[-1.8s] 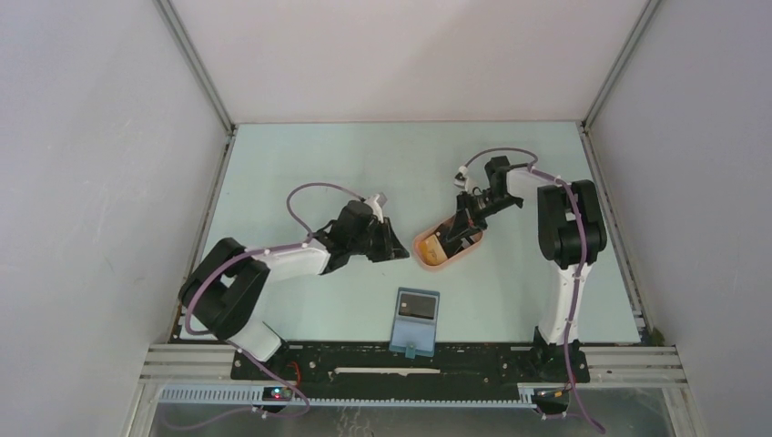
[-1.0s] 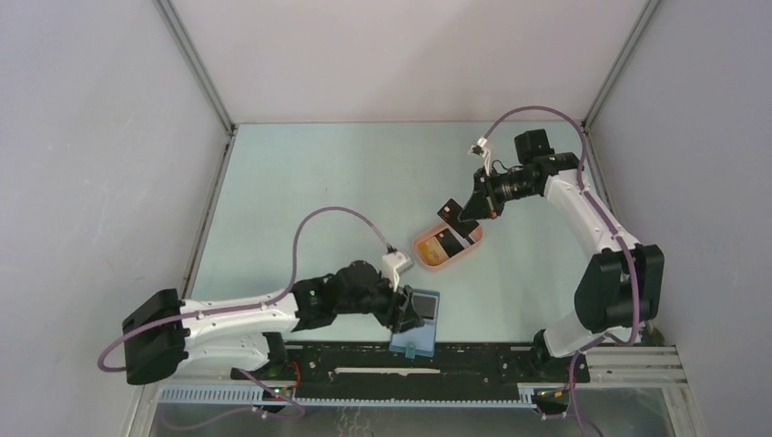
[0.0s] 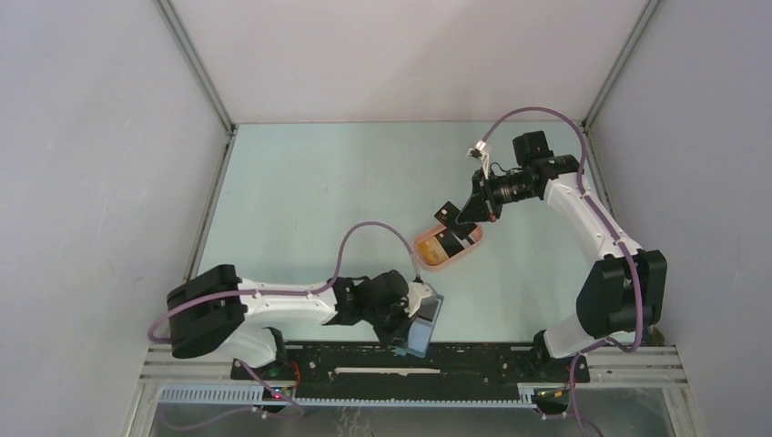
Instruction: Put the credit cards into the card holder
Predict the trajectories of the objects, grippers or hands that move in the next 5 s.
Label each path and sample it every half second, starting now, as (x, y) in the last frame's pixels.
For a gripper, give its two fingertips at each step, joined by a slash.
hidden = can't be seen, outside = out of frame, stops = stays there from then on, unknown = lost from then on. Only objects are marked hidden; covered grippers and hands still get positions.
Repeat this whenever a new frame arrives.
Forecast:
blue card holder: (417, 324) (407, 306) (404, 301) (404, 301) (404, 301) (404, 301) (404, 300) (401, 296) (390, 283) stops
black credit card: (455, 220) (447, 254) (436, 285) (434, 286) (442, 267) (452, 246) (457, 242) (457, 241) (453, 241) (423, 247) (399, 257)
pink oval tray: (448, 244) (448, 243) (447, 241) (446, 240) (451, 230) (458, 217) stops
robot's left gripper: (406, 344)/(406, 344) (373, 297)/(375, 299) (356, 267)/(371, 272) (366, 276)/(372, 277) (369, 280)/(376, 282) (396, 310)/(406, 322) (414, 297)/(423, 316) (416, 291)/(423, 309) (399, 263)/(409, 276) (366, 269)/(384, 275) (343, 291)/(363, 286)
robot's right gripper: (456, 221)/(456, 221) (447, 242)/(447, 242) (434, 287)/(434, 287) (435, 285)/(435, 285) (441, 273)/(441, 273) (453, 246)/(453, 246) (458, 241)/(458, 241) (459, 240)/(459, 240) (457, 239)/(457, 239) (419, 248)/(419, 248) (396, 255)/(396, 255)

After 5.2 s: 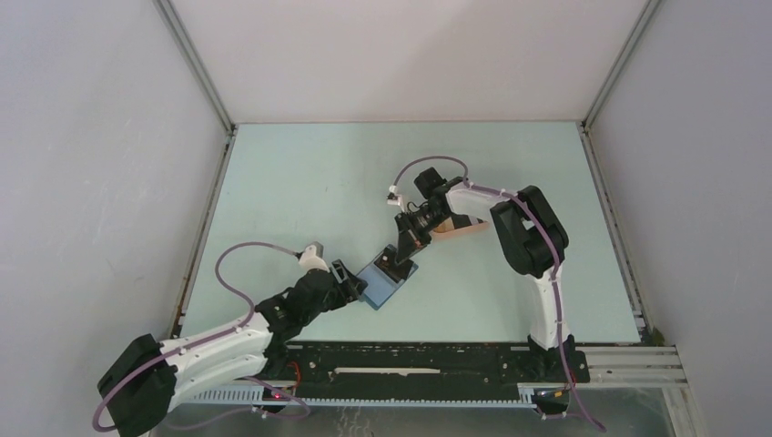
blue card holder: (387, 278) (390, 276) (393, 276) (398, 275) (404, 270) (406, 268) stops
black credit card: (394, 263) (395, 268) (396, 270) (399, 270) (405, 267) (409, 263) stops
robot's left gripper: (347, 289)/(364, 282) (353, 286)/(364, 281) (358, 281)/(366, 278) (363, 277)/(368, 275) (370, 270)/(373, 269) (375, 266)/(375, 266) stops
robot's right gripper: (396, 263)/(396, 263) (395, 269)/(395, 269) (393, 269)/(393, 269) (398, 270)/(398, 270) (404, 266)/(404, 266) (409, 262)/(409, 262) (412, 258)/(412, 258) (410, 259)/(410, 259) (410, 260)/(410, 260) (410, 264)/(413, 263) (412, 265)/(416, 262)

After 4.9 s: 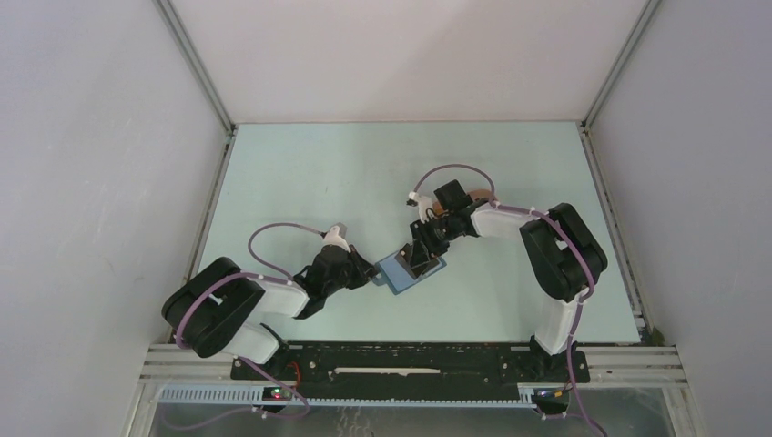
black credit card: (413, 261) (413, 261) (414, 261) (408, 266) (410, 264) (410, 265) (409, 267) (408, 270) (404, 273) (398, 278) (394, 281)
robot's left gripper: (378, 271)/(378, 271) (378, 271)/(378, 271) (378, 271)/(378, 271) (378, 272)/(378, 272) (379, 273)/(379, 273) (379, 273)/(379, 273) (379, 273)/(379, 273) (379, 273)/(379, 273) (380, 273)/(380, 273) (370, 278)/(372, 278) (349, 262)/(367, 261)

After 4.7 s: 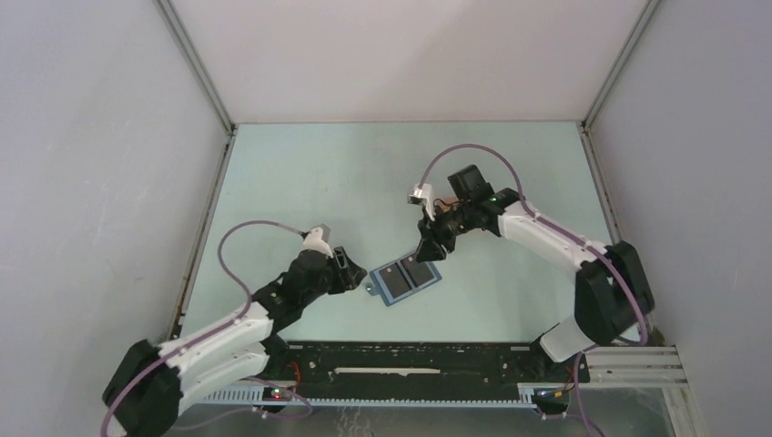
robot's left gripper: (351, 273)/(364, 271) (358, 275)/(373, 274) (367, 276)/(376, 273) (372, 284)/(378, 281) (380, 278)/(385, 275) (383, 281)/(388, 278) (384, 282)/(389, 279) (384, 282)/(391, 277) (385, 281)/(394, 275) stops
robot's right gripper: (416, 260)/(417, 252) (417, 265)/(417, 262) (415, 273)/(415, 272) (410, 280)/(410, 280) (409, 282)/(409, 282) (408, 282)/(408, 282) (409, 283)/(409, 283) (409, 282)/(409, 282) (409, 282)/(409, 282) (409, 281)/(409, 281) (412, 273)/(412, 273)

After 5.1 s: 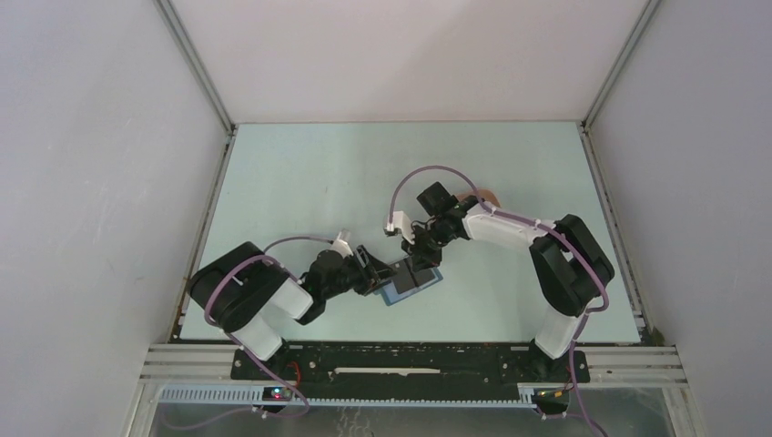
black credit card: (403, 276) (404, 276) (408, 275) (414, 272) (418, 270) (422, 269) stops
robot's left gripper: (391, 278)/(399, 271) (392, 279)/(399, 272) (396, 276)/(401, 269) (403, 269)/(406, 263) (405, 267)/(409, 261) (406, 267)/(410, 261) (408, 264)/(412, 257) (416, 259)/(421, 252) (410, 247)/(422, 243) (388, 176)/(412, 171) (347, 159)/(374, 146)
robot's right gripper: (413, 270)/(413, 270) (413, 268)/(413, 268) (414, 266)/(414, 266) (419, 258)/(419, 258) (416, 266)/(416, 266) (411, 270)/(411, 270) (416, 264)/(416, 264) (445, 220)/(445, 220) (461, 210)/(474, 181) (458, 218)/(471, 194) (457, 218)/(470, 196)

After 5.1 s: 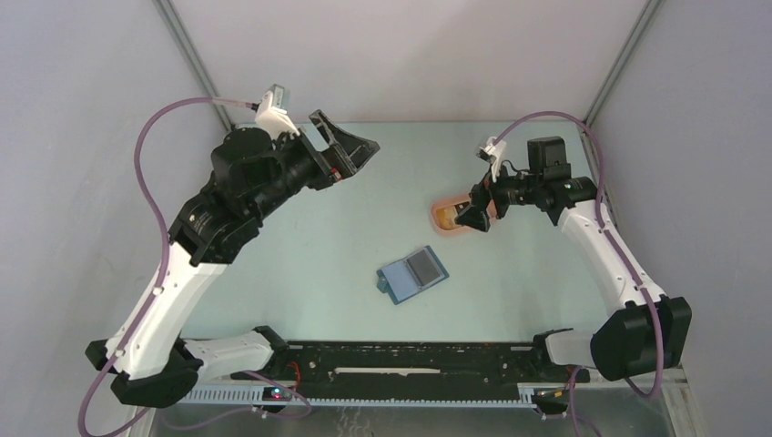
pink oval tray: (464, 214) (464, 214) (464, 214) (464, 214) (464, 214) (464, 215) (458, 218) (457, 218) (457, 218) (452, 219) (448, 220)
robot's left gripper: (348, 157)/(376, 144) (336, 194)/(365, 198) (356, 201)/(382, 205) (362, 209)/(385, 209) (367, 216)/(389, 213) stops
robot's right gripper: (457, 218)/(470, 197) (449, 217)/(462, 198) (448, 209)/(462, 201) (449, 204)/(459, 204) (450, 212)/(461, 213) (445, 215)/(455, 216) (436, 218)/(445, 220) (436, 217)/(446, 219) (439, 215)/(452, 215) (429, 218)/(440, 221) (424, 219)/(432, 223)

